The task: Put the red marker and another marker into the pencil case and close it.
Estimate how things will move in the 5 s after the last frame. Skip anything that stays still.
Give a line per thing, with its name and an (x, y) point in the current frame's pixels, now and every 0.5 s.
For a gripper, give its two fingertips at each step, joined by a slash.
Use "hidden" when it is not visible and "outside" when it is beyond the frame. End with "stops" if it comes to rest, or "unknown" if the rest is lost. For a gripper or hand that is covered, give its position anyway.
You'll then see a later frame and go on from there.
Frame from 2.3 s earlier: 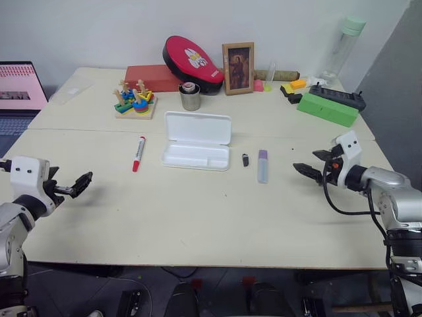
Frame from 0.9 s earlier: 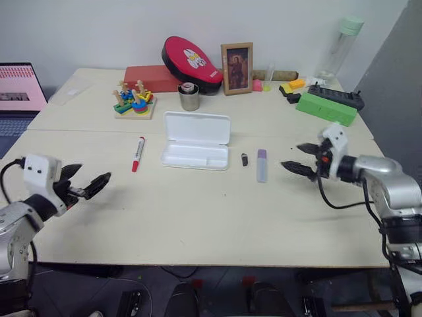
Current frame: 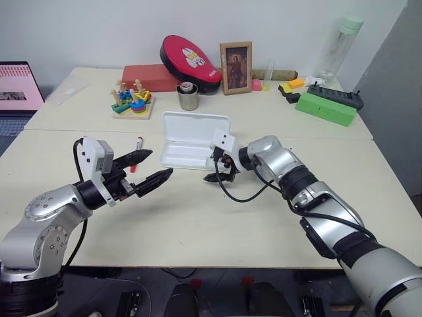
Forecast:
white plastic pencil case: (196, 141) (196, 141) (195, 138) (195, 150) (195, 166) (194, 178) stops
red and white marker: (138, 154) (138, 154) (138, 154) (138, 154) (138, 154) (138, 154) (138, 154) (138, 154) (138, 153) (140, 118) (187, 141)
left gripper: (152, 151)/(173, 169) (150, 151)/(172, 169) (144, 157)/(166, 174) (138, 162)/(160, 179) (133, 167)/(156, 184) (127, 164)/(151, 179) (126, 160)/(149, 167) (126, 158)/(147, 157) (132, 159)/(143, 159) (135, 126)/(142, 127) (177, 142)/(181, 150)
right gripper: (208, 160)/(203, 179) (210, 165)/(208, 174) (208, 165)/(206, 170) (207, 175)/(206, 184) (207, 189)/(206, 203) (205, 195)/(206, 217) (208, 150)/(201, 176) (208, 114)/(196, 143) (205, 114)/(194, 144) (214, 106)/(204, 139) (240, 114)/(232, 149)

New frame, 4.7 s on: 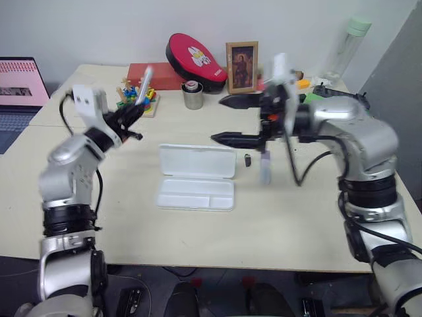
red and white marker: (142, 94) (200, 162) (195, 184) (199, 190) (199, 190) (199, 190) (199, 190) (197, 190) (194, 192) hidden (195, 190)
purple-capped marker: (262, 166) (262, 166) (262, 166) (262, 166) (262, 166) (262, 166) (263, 166) (241, 143) (196, 142) (177, 194) (177, 201)
left gripper: (136, 104)/(144, 106) (190, 160)/(193, 169) (187, 178)/(188, 187) (193, 175)/(193, 193) (201, 160)/(206, 183) (206, 149)/(216, 174) (209, 140)/(222, 167) (185, 150)/(202, 174) (138, 180)/(159, 199) (118, 199)/(141, 216) (119, 196)/(144, 211)
right gripper: (219, 101)/(210, 137) (248, 122)/(240, 155) (252, 136)/(242, 167) (251, 138)/(240, 168) (261, 148)/(246, 166) (269, 161)/(251, 170) (271, 169)/(257, 171) (248, 146)/(241, 152) (205, 144)/(200, 154) (185, 191)/(182, 200) (184, 197)/(181, 206)

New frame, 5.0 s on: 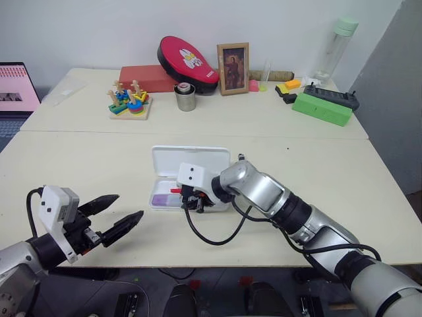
small black USB drive: (242, 160) hidden (242, 160) (242, 160) (242, 160) (244, 153) (250, 128) (238, 139) (227, 174) (218, 202) (218, 202)
left gripper: (119, 196)/(144, 211) (128, 188)/(152, 205) (148, 167)/(170, 185) (162, 152)/(184, 170) (176, 137)/(197, 155) (185, 130)/(205, 148) (176, 144)/(195, 164) (158, 158)/(176, 178) (152, 166)/(170, 186) (150, 173)/(167, 194) (149, 162)/(169, 181)
right gripper: (184, 197)/(181, 206) (182, 172)/(176, 193) (200, 109)/(185, 130) (220, 126)/(206, 142) (239, 144)/(226, 153) (249, 150)/(240, 155) (254, 125)/(247, 130) (239, 134)/(236, 144) (227, 164)/(224, 181) (218, 186)/(215, 212) (202, 144)/(198, 175)

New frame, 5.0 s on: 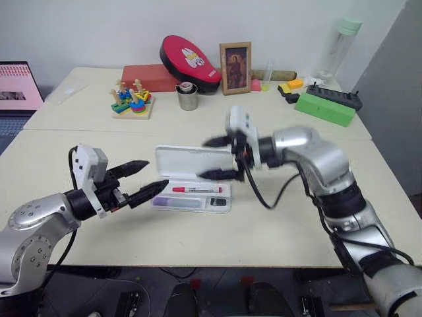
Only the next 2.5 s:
white plastic pencil case: (194, 179) (193, 181) (193, 184) (191, 191) stops
left gripper: (149, 162)/(169, 181) (141, 151)/(163, 165) (134, 150)/(156, 162) (139, 165)/(159, 181) (140, 172)/(159, 189) (136, 159)/(158, 173)
right gripper: (202, 144)/(198, 175) (201, 130)/(194, 146) (202, 145)/(199, 151) (197, 167)/(195, 171) (198, 188)/(196, 192) (199, 176)/(196, 180)

